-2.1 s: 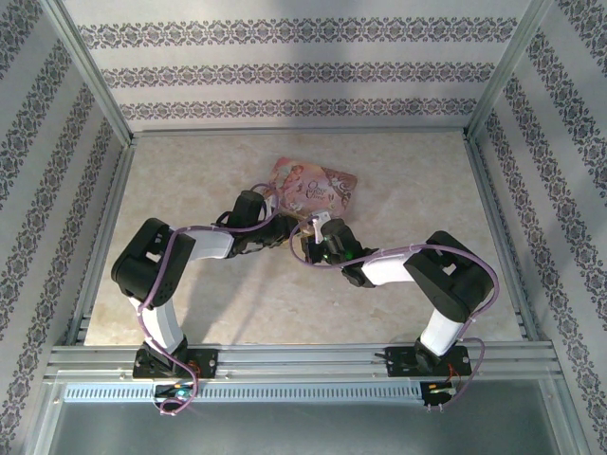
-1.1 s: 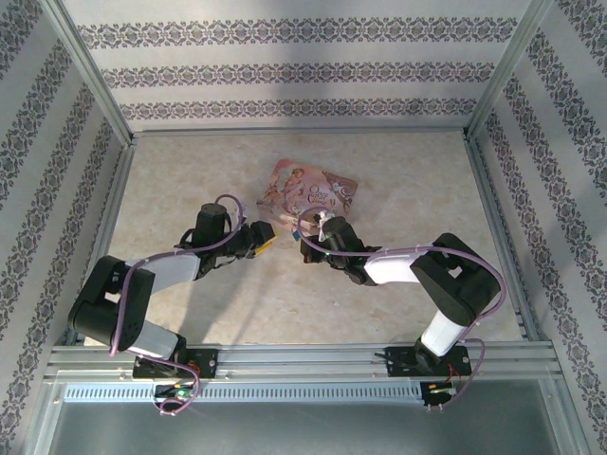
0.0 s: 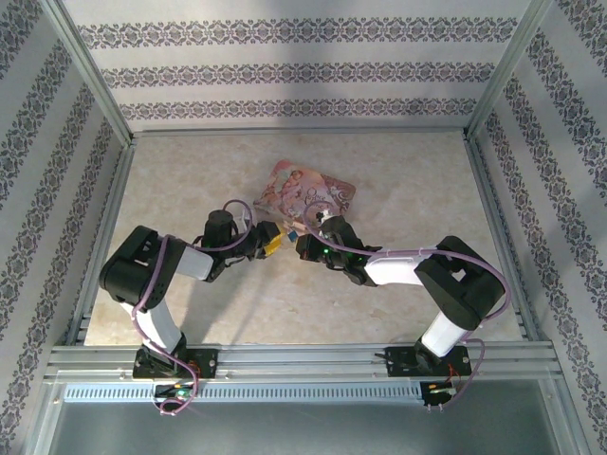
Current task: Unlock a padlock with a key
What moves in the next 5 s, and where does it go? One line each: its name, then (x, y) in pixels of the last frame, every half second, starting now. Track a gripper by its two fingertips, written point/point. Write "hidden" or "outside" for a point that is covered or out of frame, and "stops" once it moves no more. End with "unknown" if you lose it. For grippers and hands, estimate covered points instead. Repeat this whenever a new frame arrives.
robot's left gripper: (282, 241)/(286, 232) (288, 241)/(290, 233) (292, 238)/(294, 232) (293, 235)/(294, 232) (294, 234)/(294, 233) (292, 234)/(293, 233) (290, 237)/(290, 236) (286, 236)/(286, 234) stops
robot's right gripper: (297, 241)/(297, 241) (296, 241)/(296, 241) (295, 240)/(295, 240) (295, 240)/(295, 240) (296, 237)/(300, 239) (302, 226)/(313, 227) (318, 219)/(344, 209) (315, 238)/(337, 212) (301, 255)/(312, 235) (292, 248)/(299, 234) (290, 247)/(294, 238)

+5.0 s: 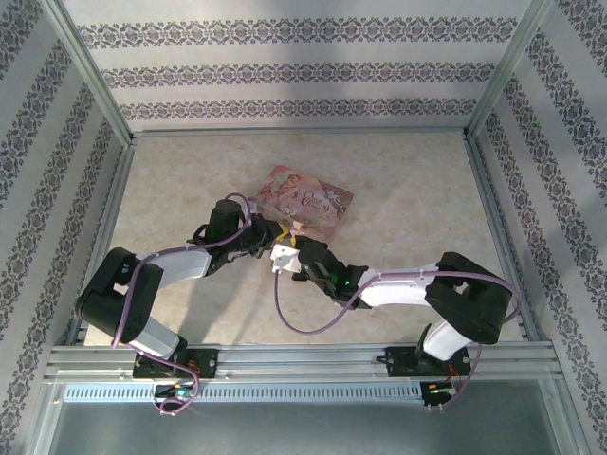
robot's right gripper: (290, 247)/(294, 238) (290, 245)/(292, 238) (289, 241)/(291, 237) (289, 237)/(289, 236) (290, 236)/(290, 236) (289, 235)/(289, 235) (287, 234)/(288, 234) (289, 237)/(289, 237) (290, 238)/(290, 238) (291, 240)/(291, 239) (298, 232)/(312, 229)

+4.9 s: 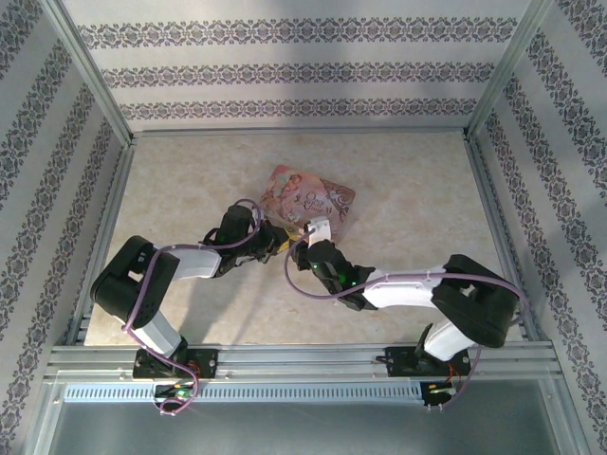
small blue padlock: (292, 239) (296, 243) (303, 246) (302, 246) (302, 246) (303, 245) (306, 245) (310, 246) (311, 246) (311, 246) hidden
robot's left gripper: (292, 239)/(293, 238) (294, 246)/(295, 245) (302, 253)/(306, 248) (284, 265)/(293, 257) (238, 216)/(256, 205) (270, 206)/(282, 199) (268, 217)/(280, 210) (268, 227)/(279, 220) stops
robot's right gripper: (295, 235)/(306, 232) (317, 222)/(338, 219) (331, 226)/(357, 223) (338, 225)/(370, 224) (350, 223)/(376, 232) (338, 215)/(363, 227) (328, 196)/(353, 205) (343, 196)/(370, 201) (320, 250)/(341, 249) (306, 249)/(324, 250) (305, 245)/(319, 248)

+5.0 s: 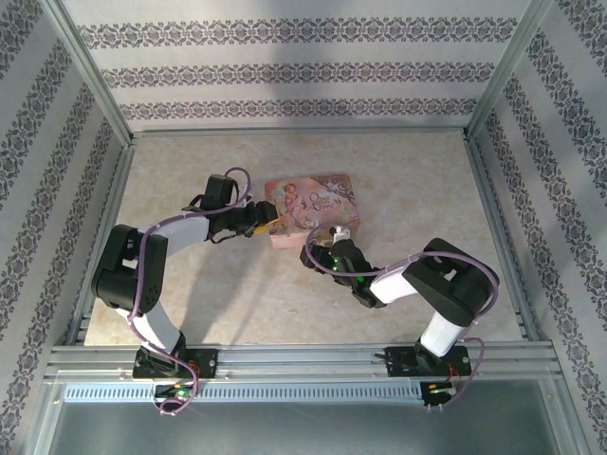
robot's left gripper: (270, 225)/(281, 217) (270, 225)/(281, 217) (270, 224)/(280, 216) (269, 224)/(280, 217) (264, 225)/(275, 217) (264, 224)/(275, 217) (264, 224)/(275, 217) (261, 226)/(272, 219) (261, 217)/(271, 211) (279, 214)/(287, 210) (288, 217)/(297, 213)
robot's right gripper: (305, 245)/(319, 248) (307, 244)/(317, 246) (309, 245)/(313, 246) (312, 245)/(313, 246) (324, 247)/(324, 247) (332, 249)/(333, 249) (325, 247)/(337, 252) (328, 242)/(353, 247) (339, 246)/(357, 249) (325, 246)/(344, 250) (312, 240)/(334, 244)

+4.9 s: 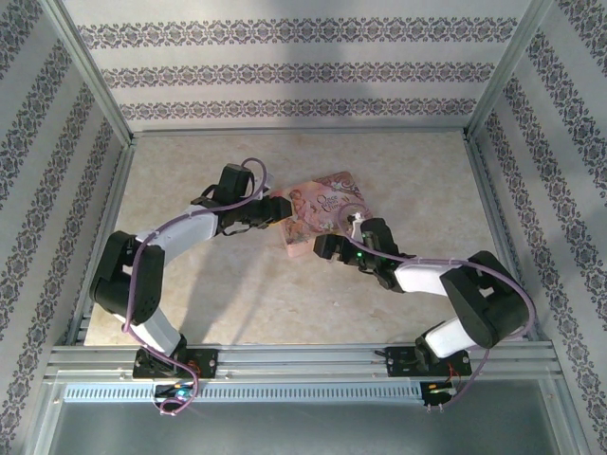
robot's right gripper: (315, 241)/(337, 245) (309, 242)/(330, 246) (311, 241)/(330, 244) (314, 243)/(327, 246) (316, 245)/(326, 246) (317, 238)/(327, 240) (319, 240)/(326, 240) (323, 242)/(324, 242) (324, 242)/(324, 242) (330, 244)/(330, 244) (330, 243)/(333, 244)

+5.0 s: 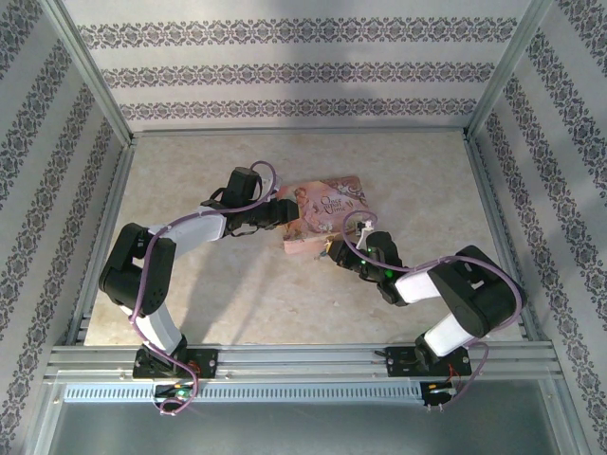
small blue padlock: (325, 251) (326, 251) (327, 251) (331, 250) (337, 249) (340, 247) (341, 246) (350, 244) (359, 245) (364, 261) (350, 279)
small silver key: (318, 258) (319, 258) (321, 259) (325, 258) (331, 256) (333, 253) (334, 251) (342, 249) (353, 250) (359, 268) (347, 287)
robot's left gripper: (293, 219)/(302, 215) (293, 219)/(302, 215) (293, 218)/(301, 215) (294, 219)/(302, 215) (294, 221)/(303, 217) (288, 223)/(298, 219) (312, 219)/(322, 216) (312, 218)/(321, 216) (303, 213)/(312, 210) (262, 200)/(274, 196) (234, 222)/(251, 219)
robot's right gripper: (330, 243)/(333, 244) (329, 243)/(332, 244) (332, 243)/(332, 243) (337, 241)/(337, 241) (346, 241)/(347, 241) (349, 238)/(349, 239) (349, 238)/(349, 238) (359, 236)/(359, 236) (365, 234)/(365, 234) (372, 243)/(372, 243) (347, 277)/(347, 277)

